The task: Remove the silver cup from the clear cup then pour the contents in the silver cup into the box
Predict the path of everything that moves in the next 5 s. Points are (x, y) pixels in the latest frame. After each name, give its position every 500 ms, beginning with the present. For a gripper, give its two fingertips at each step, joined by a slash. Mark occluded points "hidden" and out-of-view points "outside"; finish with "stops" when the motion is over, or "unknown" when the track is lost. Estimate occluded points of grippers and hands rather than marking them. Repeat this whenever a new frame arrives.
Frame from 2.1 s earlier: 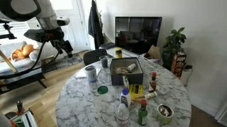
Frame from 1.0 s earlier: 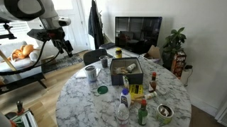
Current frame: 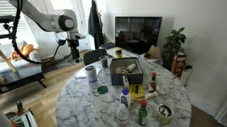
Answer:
gripper: (78, 63)/(75, 59) (81, 64)/(79, 60) (85, 70)/(84, 65) (86, 72)/(86, 67) (87, 72)/(88, 69) (88, 72)/(89, 69) (89, 72)/(89, 70) (89, 71)/(90, 70) (90, 71)/(90, 71) (90, 70)/(90, 70) (90, 68)/(90, 68)

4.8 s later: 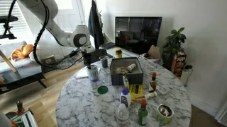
silver cup: (92, 72) (93, 72) (93, 69) (94, 67) (94, 66) (94, 65) (94, 68) (94, 72) stops
gripper: (90, 69)/(90, 69) (90, 68)/(90, 68) (91, 66)/(91, 66) (92, 62)/(92, 62) (92, 59)/(92, 59) (92, 58)/(92, 58) (91, 63)/(91, 63) (90, 69)/(90, 69) (89, 71)/(91, 68) (90, 71)/(92, 65) (91, 71)/(93, 66)

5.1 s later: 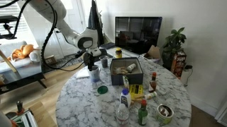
gripper: (91, 71)/(93, 66) (92, 71)/(94, 66) (93, 70)/(94, 67) (92, 70)/(93, 67) (92, 69)/(92, 67) (93, 70)/(93, 68) (93, 68)/(93, 65) (93, 66)/(92, 63) (92, 67)/(90, 64) (93, 65)/(89, 63) (94, 66)/(90, 65)

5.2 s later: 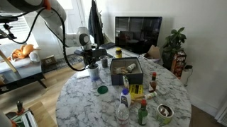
silver cup: (94, 71) (95, 71) (95, 67) (96, 60) (94, 54) (89, 63) (84, 78) (86, 83) stops
gripper: (94, 67)/(91, 66) (93, 67)/(93, 67) (94, 64)/(93, 64) (93, 57)/(93, 57) (92, 49)/(92, 49) (89, 58)/(89, 57) (86, 73)/(86, 73) (89, 78)/(89, 78) (88, 79)/(90, 77) (88, 77)/(95, 73) (85, 82)/(92, 76)

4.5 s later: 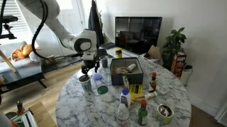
silver cup: (85, 84) (85, 84) (85, 84) (85, 84) (87, 83) (88, 81) (89, 72) (94, 62) (103, 50) (111, 41) (116, 39)
gripper: (87, 77)/(96, 73) (84, 82)/(91, 76) (83, 85)/(85, 78) (85, 86)/(86, 79) (88, 86)/(88, 83) (89, 81)/(89, 81) (89, 67)/(89, 67) (90, 62)/(90, 62) (101, 42)/(101, 42) (110, 34)/(110, 34) (111, 33)/(111, 33)

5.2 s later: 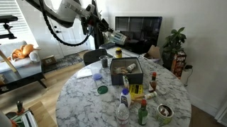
silver cup: (117, 37) (124, 34) (126, 33) (128, 28) (129, 24) (129, 26) (127, 33) (122, 39) (112, 46) (103, 50) (94, 55)
gripper: (113, 32)/(113, 32) (119, 28)/(119, 29) (120, 28)/(120, 28) (121, 24)/(121, 24) (121, 20)/(122, 21) (121, 23)/(122, 24) (122, 27)/(122, 27) (120, 32)/(120, 33) (111, 40)/(110, 40) (96, 48)/(96, 48) (95, 49)/(94, 49)

